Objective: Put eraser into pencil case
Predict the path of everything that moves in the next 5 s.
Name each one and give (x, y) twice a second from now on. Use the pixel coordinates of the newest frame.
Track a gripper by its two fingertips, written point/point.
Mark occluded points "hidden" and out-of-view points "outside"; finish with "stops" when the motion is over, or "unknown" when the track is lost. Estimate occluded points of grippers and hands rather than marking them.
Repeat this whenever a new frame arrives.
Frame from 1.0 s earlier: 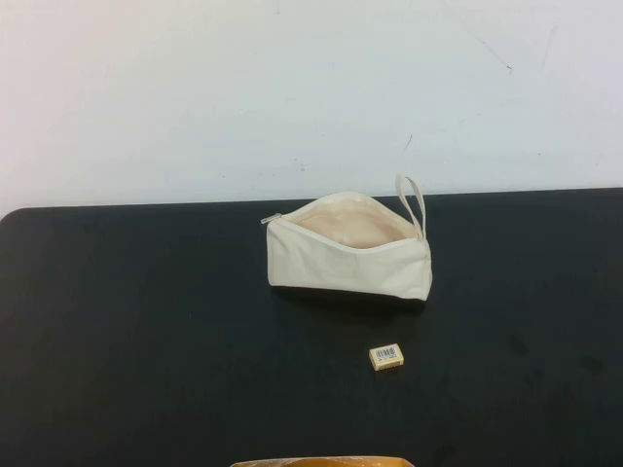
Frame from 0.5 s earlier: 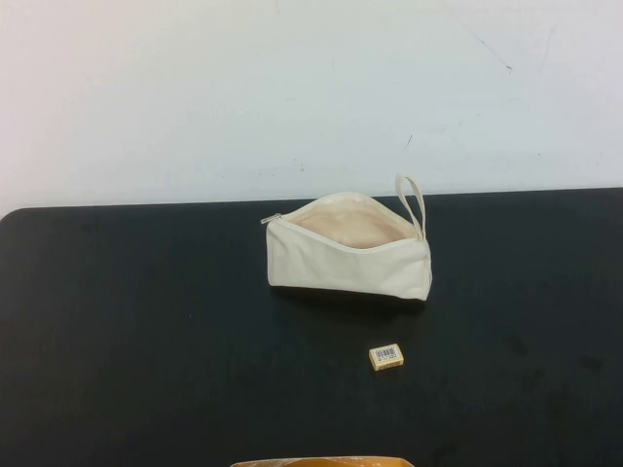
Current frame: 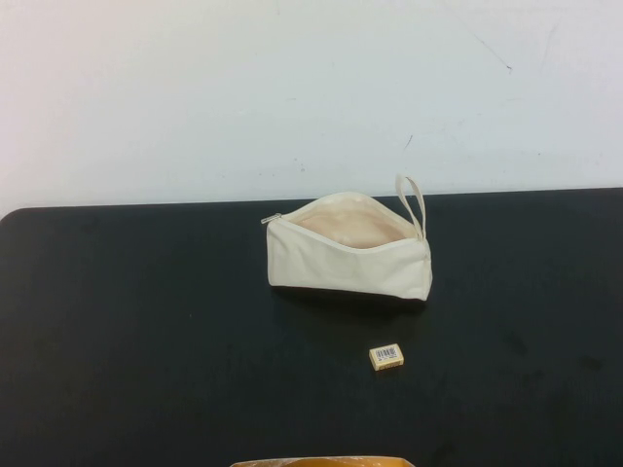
robot's right gripper: outside outside outside outside (456, 294)/(456, 294) (368, 318)/(372, 312) (375, 359)/(414, 338) (367, 365)/(389, 354) (328, 218)/(351, 204) (344, 215)/(374, 199) (393, 106)/(395, 105)

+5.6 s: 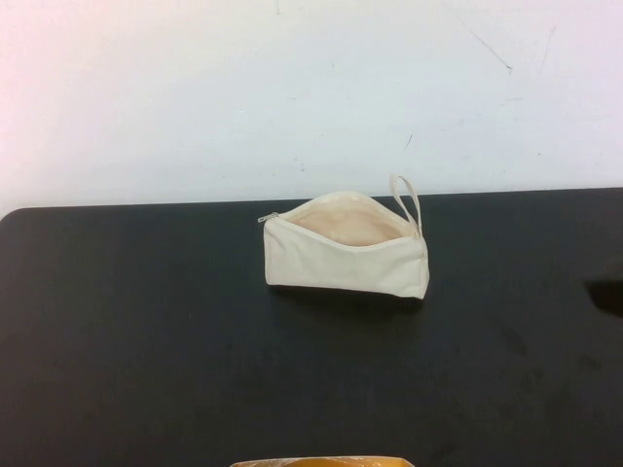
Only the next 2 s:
robot's right gripper: (592, 283)/(592, 283) outside outside outside outside

